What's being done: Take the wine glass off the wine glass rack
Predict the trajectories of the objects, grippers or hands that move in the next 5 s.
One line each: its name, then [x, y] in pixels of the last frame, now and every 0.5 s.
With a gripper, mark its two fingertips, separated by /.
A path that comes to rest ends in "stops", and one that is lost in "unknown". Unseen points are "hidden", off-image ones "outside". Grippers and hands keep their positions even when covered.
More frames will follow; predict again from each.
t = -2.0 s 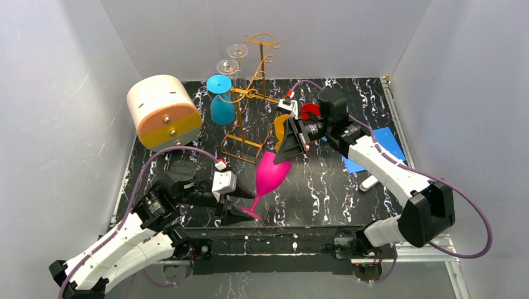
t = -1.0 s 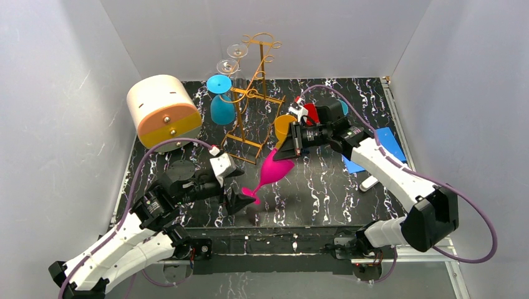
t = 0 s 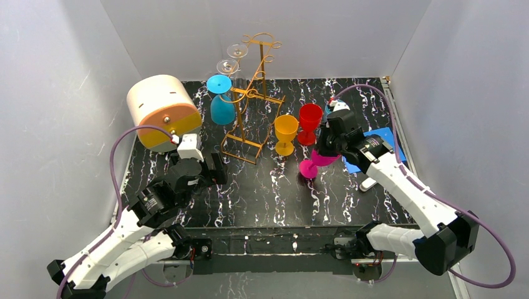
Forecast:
magenta wine glass: [321, 156] [329, 149] [334, 141] stops
robot's left gripper: [200, 165]/[227, 164] [201, 163]/[228, 162] [208, 160]/[235, 162] [208, 160]/[234, 162] [206, 161]/[233, 163] [205, 162]/[232, 163] [205, 162]/[231, 163] [203, 163]/[230, 165] [200, 165]/[227, 165] [194, 165]/[219, 160] [174, 172]/[200, 162]
robot's right gripper: [316, 147]/[316, 147] [327, 141]/[327, 141] [331, 133]/[331, 133] [328, 133]/[328, 133] [328, 133]/[328, 133] [326, 130]/[326, 130] [325, 127]/[327, 127] [319, 121]/[325, 121] [297, 113]/[305, 114] [256, 142]/[266, 140] [242, 172]/[252, 169]

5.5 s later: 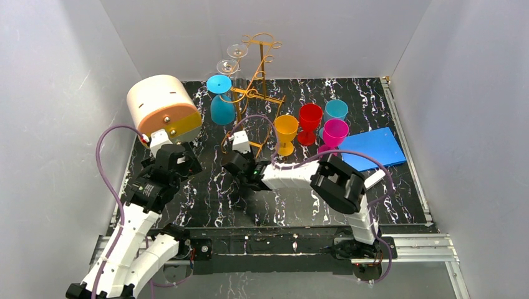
robot's left gripper: [167, 172]/[193, 161] [165, 172]/[191, 160] [165, 172]/[191, 160] [165, 172]/[191, 160] [165, 171]/[192, 160] [169, 146]/[196, 137] [186, 110]/[211, 103] [210, 93]/[226, 88] [217, 85]/[225, 82] [218, 85]/[223, 83] [220, 78]/[222, 77]
robot's right gripper: [236, 162]/[246, 160] [241, 157]/[250, 155] [244, 156]/[253, 155] [251, 158]/[260, 158] [258, 162]/[267, 161] [244, 161]/[255, 158] [245, 187]/[256, 182] [264, 183]/[281, 179] stops

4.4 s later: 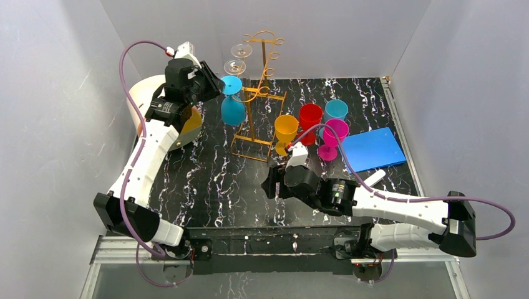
blue wine glass: [232, 101] [226, 102] [220, 97] [215, 95] [208, 93] [199, 95] [194, 105] [215, 124] [237, 144] [256, 163] [260, 162]
robot's left gripper: [218, 85]/[222, 83] [221, 80]/[222, 79] [220, 78]/[221, 77] [216, 76]/[217, 75] [211, 74]/[211, 73] [200, 77]/[201, 77] [199, 101]/[200, 100] [225, 137]/[226, 137] [241, 154]/[241, 154] [254, 155]/[255, 155] [256, 153]/[256, 153]
robot's right gripper: [263, 184]/[280, 180] [263, 182]/[280, 179] [264, 180]/[281, 177] [268, 179]/[285, 177] [270, 177]/[288, 176] [268, 175]/[287, 175] [270, 168]/[289, 167] [277, 154]/[297, 154] [266, 156]/[279, 157] [265, 158]/[269, 157] [265, 158]/[265, 158]

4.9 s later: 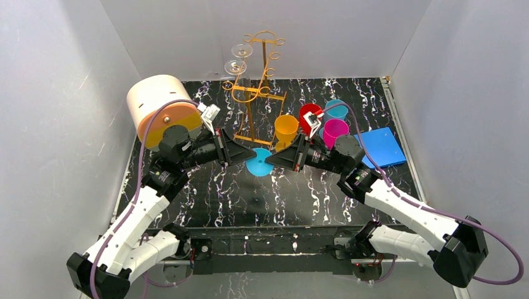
robot's left gripper: [256, 153]/[257, 153] [255, 163]/[258, 164] [261, 170]/[262, 170] [262, 169]/[263, 169] [263, 170]/[264, 170] [264, 167]/[265, 167] [265, 168]/[265, 168] [265, 170]/[265, 171] [261, 180]/[262, 181] [260, 189]/[260, 191] [259, 192]/[259, 193]
robot's right gripper: [265, 158]/[265, 158] [268, 158]/[268, 158] [268, 158]/[268, 158] [268, 158]/[268, 158] [268, 159]/[268, 159] [269, 157]/[269, 157] [268, 157]/[268, 157] [267, 160]/[271, 158] [276, 143]/[288, 142] [288, 133]/[298, 135] [296, 128]/[302, 134]

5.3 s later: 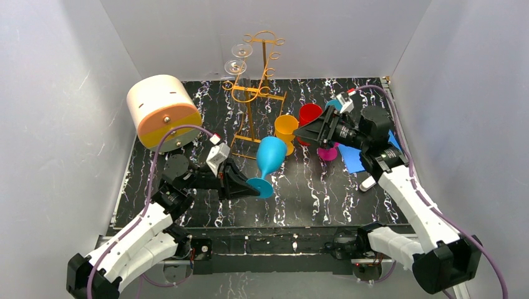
blue wine glass: [269, 164] [271, 165] [273, 165] [277, 166] [282, 168] [283, 169] [284, 170] [284, 171] [284, 170] [292, 166] [298, 160]
robot's left gripper: [261, 191]/[261, 192] [261, 192]/[261, 194] [262, 192]/[262, 194] [265, 193]/[264, 195] [264, 197]/[264, 198] [263, 198]/[262, 200] [263, 196]/[262, 201] [262, 192]/[260, 204] [258, 182]/[256, 209] [245, 165]/[254, 191] [219, 155]/[241, 167]
robot's right gripper: [293, 131]/[300, 137] [285, 140]/[287, 148] [289, 142]/[288, 147] [289, 142]/[287, 148] [288, 148]/[287, 150] [286, 152]/[286, 152] [286, 153]/[286, 153] [285, 155]/[285, 155] [285, 153]/[285, 153] [289, 152]/[289, 152] [296, 149]/[296, 149]

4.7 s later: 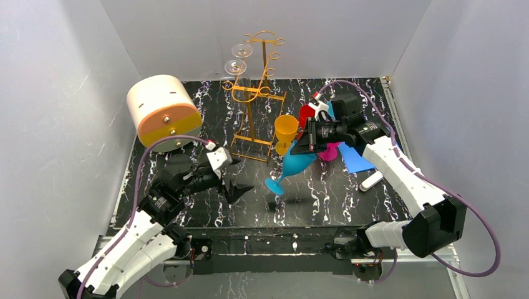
blue wine glass: [295, 164] [300, 157] [306, 151] [311, 145] stops
robot's left gripper: [241, 161]/[253, 185] [214, 155]/[238, 165] [205, 158]/[231, 162] [202, 161]/[228, 162] [196, 155]/[223, 153] [189, 150]/[217, 149] [188, 151]/[216, 151] [187, 149]/[215, 150] [191, 133]/[220, 134] [193, 112]/[221, 110] [200, 81]/[226, 77]
robot's right gripper: [290, 152]/[290, 152] [298, 147]/[298, 147] [300, 140]/[300, 140] [299, 141]/[299, 141] [303, 141]/[303, 141] [303, 139]/[303, 139] [302, 137]/[305, 137] [298, 136]/[302, 135] [293, 133]/[303, 131] [286, 156]/[296, 152] [285, 154]/[294, 151]

